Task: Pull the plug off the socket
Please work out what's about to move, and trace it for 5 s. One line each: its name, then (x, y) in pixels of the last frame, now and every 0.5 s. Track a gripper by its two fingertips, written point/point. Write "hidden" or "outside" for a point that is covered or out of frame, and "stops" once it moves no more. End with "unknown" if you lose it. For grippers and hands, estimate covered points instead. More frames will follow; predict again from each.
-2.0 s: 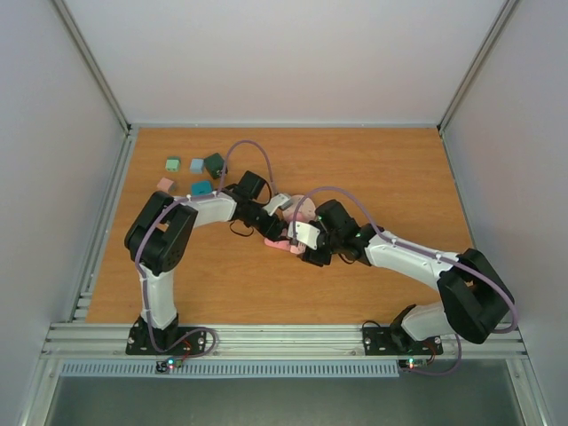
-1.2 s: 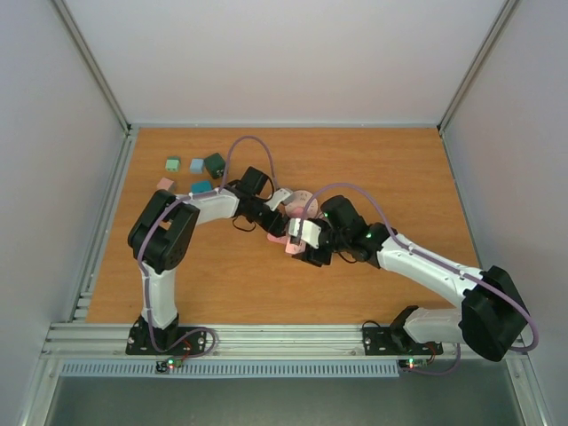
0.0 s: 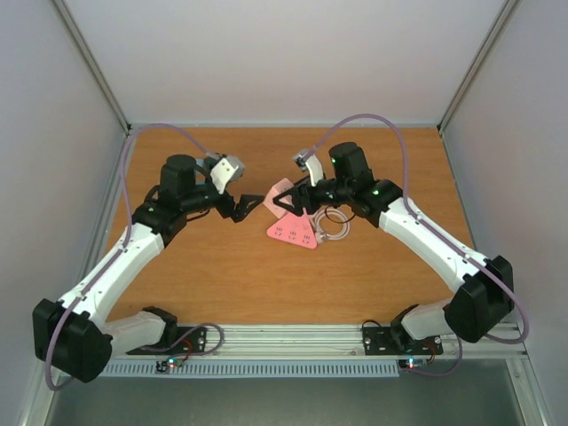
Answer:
pink cube plug adapter: (280, 198) (275, 192) (254, 193) (221, 199) (188, 205) (172, 212) (166, 216) stops
robot's left gripper: (242, 173)/(263, 198) (259, 180)/(278, 208) (264, 184)/(278, 204) (232, 180)/(248, 193) (177, 202)/(196, 208) (154, 224)/(174, 227) (150, 216)/(174, 220) (162, 192)/(185, 200) (235, 201)/(246, 212) (264, 218)/(272, 225) (276, 225)/(282, 230)
robot's right gripper: (274, 205)/(283, 191) (267, 197)/(276, 187) (266, 193)/(276, 186) (277, 182)/(291, 174) (295, 186)/(311, 179) (307, 188)/(319, 183) (304, 195)/(312, 192) (303, 203)/(308, 203) (302, 206)/(305, 206) (300, 209)/(302, 209) (299, 212)/(301, 211)

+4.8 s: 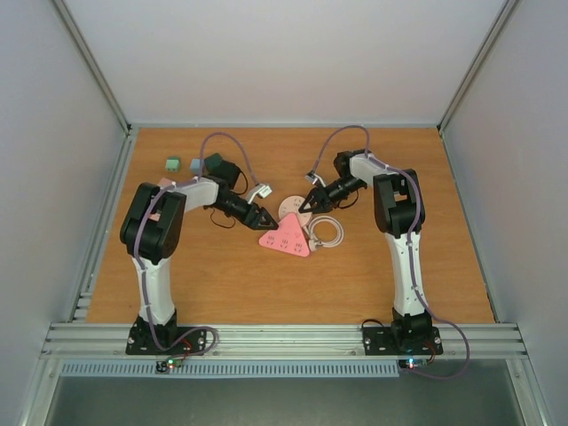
pink triangular power strip: (286, 237) (287, 239) (288, 241) (289, 243) (289, 244) (290, 246) (285, 243) (258, 233) (233, 229) (217, 230) (217, 230)
round pale pink socket with cord: (295, 210) (295, 211) (295, 213) (295, 215) (294, 217) (294, 217) (295, 217) (305, 212) (324, 207) (347, 202) (363, 196)
robot's left gripper: (271, 223)/(278, 228) (277, 229)/(282, 233) (282, 236)/(285, 239) (282, 239)/(284, 241) (281, 240)/(283, 243) (282, 238)/(284, 243) (278, 238)/(280, 242) (247, 228)/(251, 231) (214, 224)/(218, 225) (198, 224)/(208, 228) (186, 207)/(205, 215)
robot's right gripper: (299, 211)/(301, 211) (300, 213)/(301, 212) (300, 214)/(301, 213) (300, 215)/(301, 215) (299, 217)/(300, 216) (299, 217)/(300, 216) (300, 217)/(301, 216) (310, 211)/(311, 210) (328, 205)/(329, 205) (353, 201)/(355, 201) (368, 193)/(371, 194)

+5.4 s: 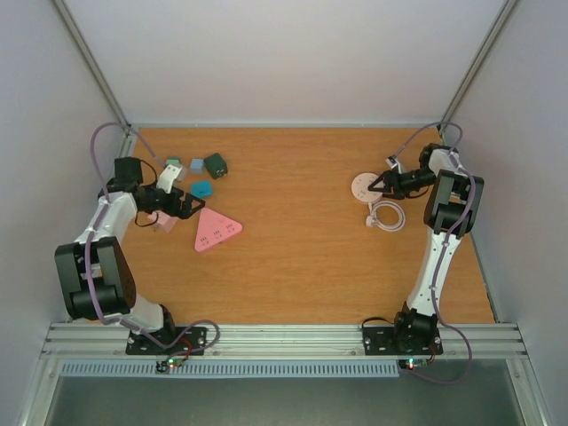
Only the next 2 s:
robot's left gripper: (183, 193)/(204, 203) (172, 170)/(196, 182) (150, 139)/(180, 149) (144, 171)/(177, 177) (146, 196)/(179, 201)
robot's right gripper: (369, 188)/(374, 189) (372, 181)/(383, 181) (384, 146)/(399, 141) (381, 162)/(398, 155) (373, 195)/(390, 187)

